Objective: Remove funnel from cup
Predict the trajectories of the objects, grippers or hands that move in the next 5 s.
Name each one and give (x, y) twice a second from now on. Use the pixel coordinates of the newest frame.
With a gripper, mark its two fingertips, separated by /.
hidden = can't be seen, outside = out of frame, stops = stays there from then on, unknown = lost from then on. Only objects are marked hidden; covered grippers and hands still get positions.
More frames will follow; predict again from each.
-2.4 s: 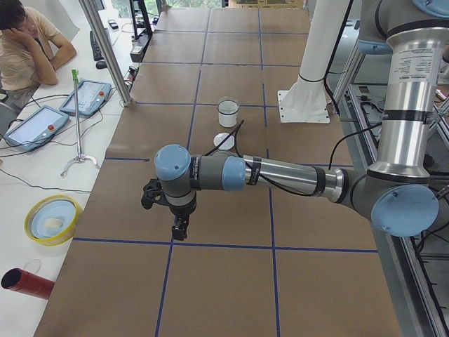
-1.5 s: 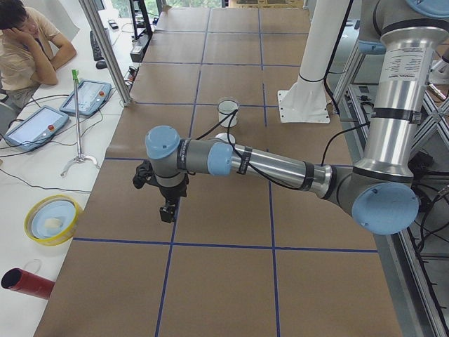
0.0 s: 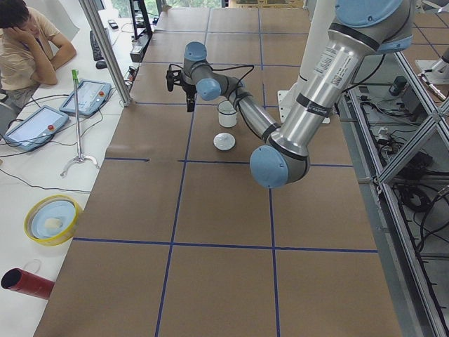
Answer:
clear glass funnel: (228, 106) (228, 106) (228, 106) (228, 106) (228, 106) (228, 106) (226, 102) (223, 91) (219, 79) (192, 81) (166, 88)
black robot gripper: (189, 112)/(192, 110) (203, 109)/(205, 107) (217, 106)/(218, 104) (224, 104)/(225, 101) (224, 102)/(225, 100) (225, 102)/(226, 100) (223, 97)/(225, 95) (219, 84)/(220, 82) (215, 70)/(216, 69) (186, 71)/(188, 70) (160, 78)/(162, 76)

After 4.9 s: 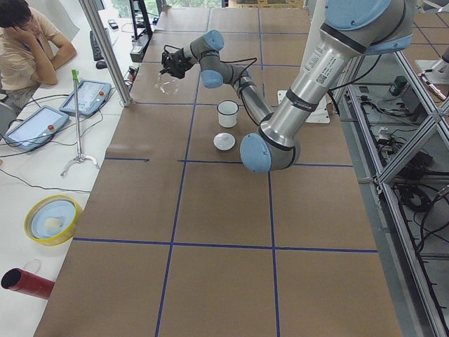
clear glass funnel: (167, 84) (164, 106) (161, 127) (161, 133) stops
black robot gripper: (161, 74)/(162, 72) (158, 96)/(159, 94) (155, 119)/(156, 117) (158, 124)/(157, 116) (163, 123)/(158, 109) (169, 121)/(163, 105) (182, 119)/(181, 112) (197, 118)/(199, 116) (212, 124)/(213, 122) (223, 138)/(225, 135) (225, 143)/(226, 139)

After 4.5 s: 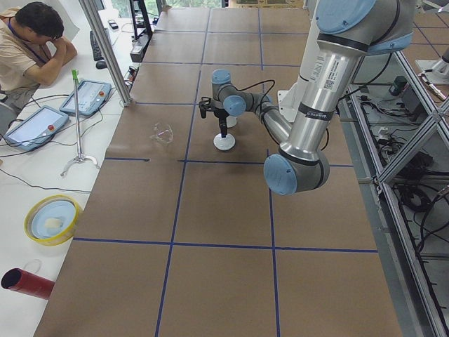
white round lid: (224, 141) (224, 141) (224, 141) (224, 141) (224, 141) (224, 128) (225, 112) (226, 101) (225, 102) (228, 105) (229, 106)
black robot gripper: (223, 138)/(224, 135) (225, 143)/(225, 139) (225, 144)/(226, 140) (225, 143)/(226, 140) (225, 141)/(226, 139) (226, 128)/(227, 126) (226, 111)/(227, 109) (226, 99)/(228, 97) (225, 100)/(227, 98) (228, 103)/(230, 101) (229, 105)/(230, 102)

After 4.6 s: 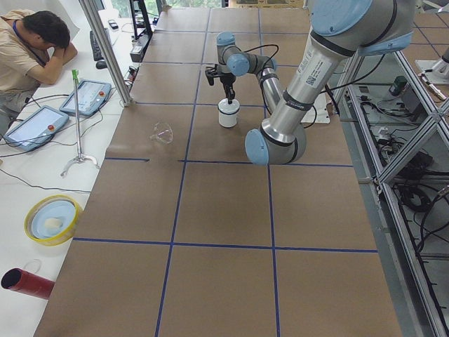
black robot gripper: (229, 104)/(231, 102) (229, 105)/(230, 102) (228, 106)/(230, 103) (219, 117)/(221, 114) (201, 140)/(204, 137) (183, 162)/(187, 160) (176, 188)/(180, 186) (184, 219)/(188, 217) (192, 251)/(196, 249) stops

